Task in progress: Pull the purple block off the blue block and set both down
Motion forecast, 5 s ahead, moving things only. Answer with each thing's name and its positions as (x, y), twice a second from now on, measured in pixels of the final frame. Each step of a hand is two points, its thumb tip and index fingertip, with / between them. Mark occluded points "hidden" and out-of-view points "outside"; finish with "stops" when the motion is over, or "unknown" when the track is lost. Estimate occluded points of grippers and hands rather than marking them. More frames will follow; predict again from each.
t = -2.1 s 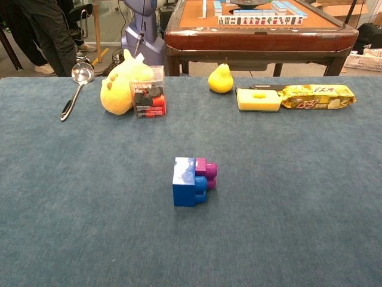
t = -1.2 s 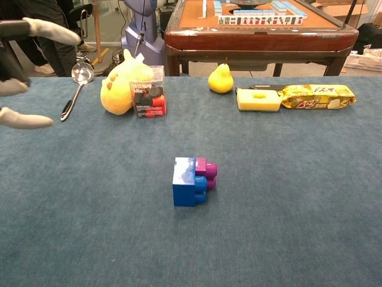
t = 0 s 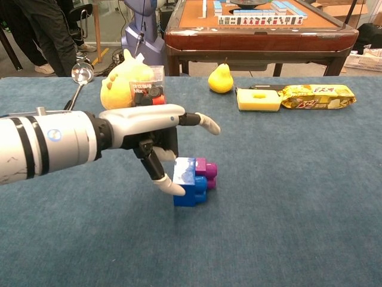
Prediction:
blue block: (188, 182) (188, 182) (188, 182) (188, 182) (186, 181) (185, 179) (184, 181) (184, 179) (184, 173) (188, 146) (195, 107)
purple block: (205, 173) (205, 173) (205, 173) (205, 173) (205, 173) (205, 173) (204, 174) (204, 172) (204, 167) (207, 137) (213, 96)
left robot hand: (184, 193)/(218, 132) (194, 197)/(221, 144) (190, 197)/(213, 151) (186, 194)/(205, 155) (181, 193)/(199, 157) (177, 191)/(194, 158) (176, 193)/(191, 159) (176, 192)/(190, 157) (177, 187)/(188, 151) (183, 158)/(187, 121) (193, 117)/(188, 82)

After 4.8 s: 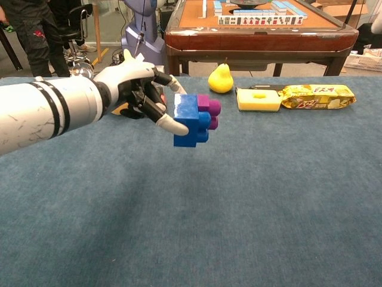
blue block: (190, 121) (202, 85) (205, 59) (203, 44) (206, 34) (211, 32) (212, 30) (211, 26) (213, 28) stops
purple block: (208, 111) (219, 74) (222, 48) (220, 37) (224, 29) (229, 29) (229, 30) (229, 27) (230, 29) stops
left robot hand: (187, 132)/(184, 96) (202, 94)/(192, 60) (208, 65)/(190, 34) (208, 46)/(187, 23) (213, 34)/(191, 13) (220, 32)/(197, 11) (222, 27)/(199, 7) (220, 21)/(198, 3) (223, 25)/(200, 5) stops
right robot hand: (372, 30)/(373, 1) (316, 32)/(306, 8) (267, 30)/(257, 9) (260, 27)/(252, 8) (255, 25)/(249, 10) (247, 26)/(243, 11) (242, 28)/(238, 14) (242, 32)/(239, 14) (241, 32)/(239, 16) (239, 35)/(238, 16) (238, 38)/(238, 17)

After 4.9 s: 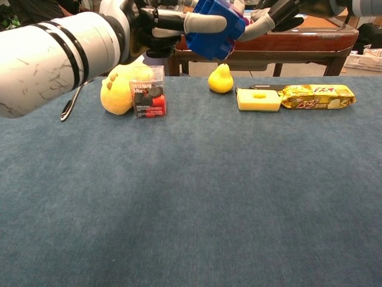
blue block: (214, 29) (214, 31) (206, 33) (195, 65) (194, 114) (194, 144) (193, 159) (194, 170) (198, 175) stops
purple block: (232, 29) (235, 33) (238, 44) (255, 68) (275, 103) (286, 127) (303, 141) (319, 150) stops
left robot hand: (226, 23)/(202, 4) (223, 25)/(202, 8) (215, 26)/(197, 12) (204, 63)/(189, 45) (202, 119)/(193, 92) (201, 154)/(198, 121) (197, 170)/(199, 133) (187, 177)/(195, 135) (146, 157)/(154, 101) (79, 133)/(91, 72) outside
right robot hand: (238, 37)/(238, 16) (239, 39)/(240, 19) (247, 46)/(247, 25) (265, 70)/(264, 51) (284, 104)/(280, 87) (294, 127)/(289, 112) (300, 136)/(284, 113) (308, 139)/(279, 105) (338, 123)/(310, 88) (365, 81)/(358, 67) outside

